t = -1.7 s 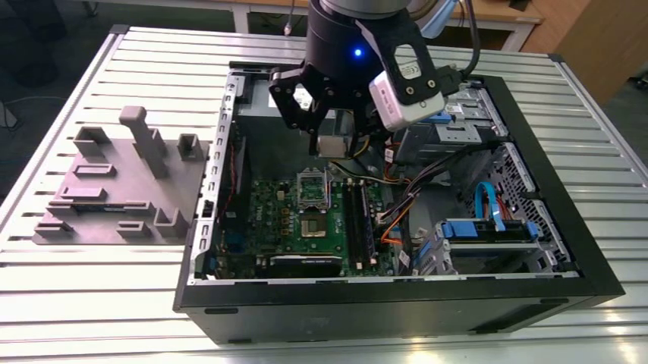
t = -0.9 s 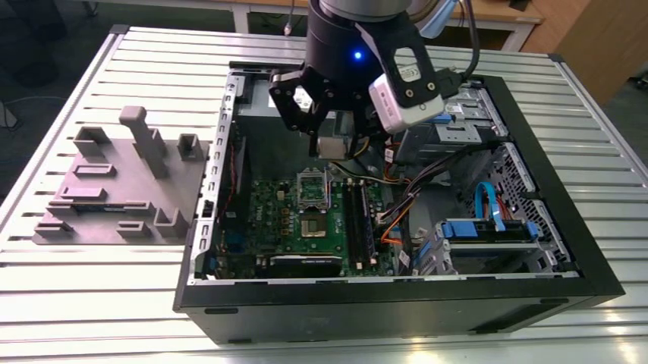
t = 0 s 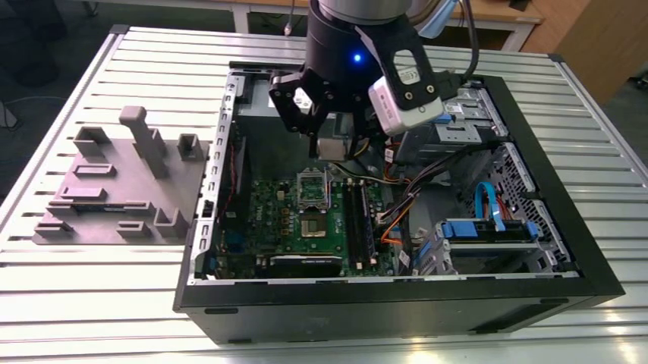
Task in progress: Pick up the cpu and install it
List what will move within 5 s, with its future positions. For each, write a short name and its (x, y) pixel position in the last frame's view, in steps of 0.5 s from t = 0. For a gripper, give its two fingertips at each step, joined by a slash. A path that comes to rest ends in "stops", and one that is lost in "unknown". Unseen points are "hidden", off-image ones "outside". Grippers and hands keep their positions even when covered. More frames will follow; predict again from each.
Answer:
square silver CPU: (331, 150) (331, 150) (331, 151) (331, 153) (331, 156) (331, 159) (330, 162) (330, 165) stops
gripper: (350, 157)/(318, 155) (350, 158)/(318, 157) (350, 158)/(318, 157) (350, 160)/(318, 159) (350, 164)/(318, 163) (349, 170)/(318, 169) (349, 172)/(318, 171) (349, 172)/(318, 171) stops

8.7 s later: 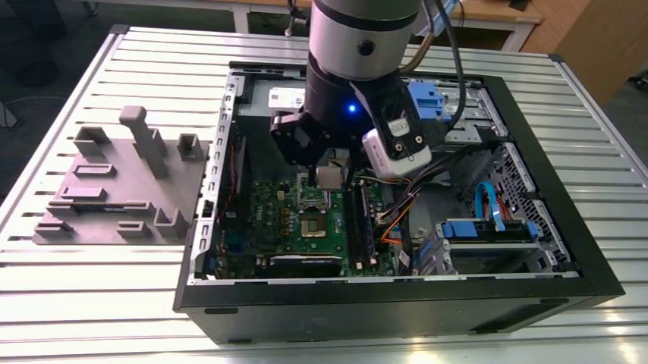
square silver CPU: (329, 178) (329, 179) (328, 180) (328, 180) (328, 181) (328, 181) (328, 182) (328, 185) (326, 188) stops
gripper: (348, 185)/(317, 184) (347, 186)/(317, 185) (347, 186)/(317, 185) (347, 187)/(317, 186) (347, 188)/(317, 187) (347, 188)/(317, 187) (347, 188)/(317, 187) (346, 192)/(316, 191) (345, 196)/(316, 195) (344, 199)/(315, 199) (343, 200)/(315, 200)

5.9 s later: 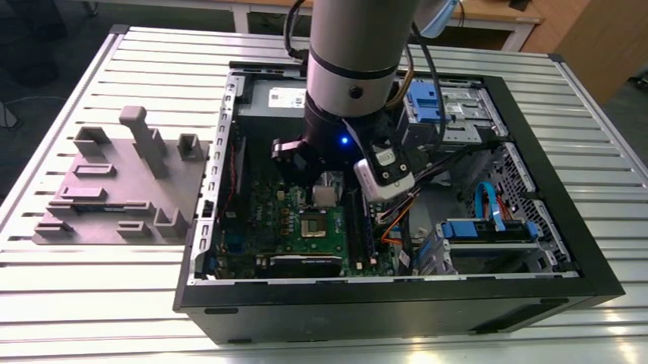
square silver CPU: (324, 196) (323, 199) (322, 202) (322, 204) (322, 204) (321, 206) (320, 209) (319, 212) (318, 215) (317, 218) (315, 221)
gripper: (343, 203)/(315, 203) (342, 206)/(314, 205) (341, 209)/(314, 209) (340, 211)/(313, 211) (340, 211)/(313, 211) (339, 213)/(312, 213) (338, 216)/(312, 216) (337, 220)/(311, 220) (337, 223)/(311, 223) (334, 225)/(308, 225) (333, 228)/(308, 228)

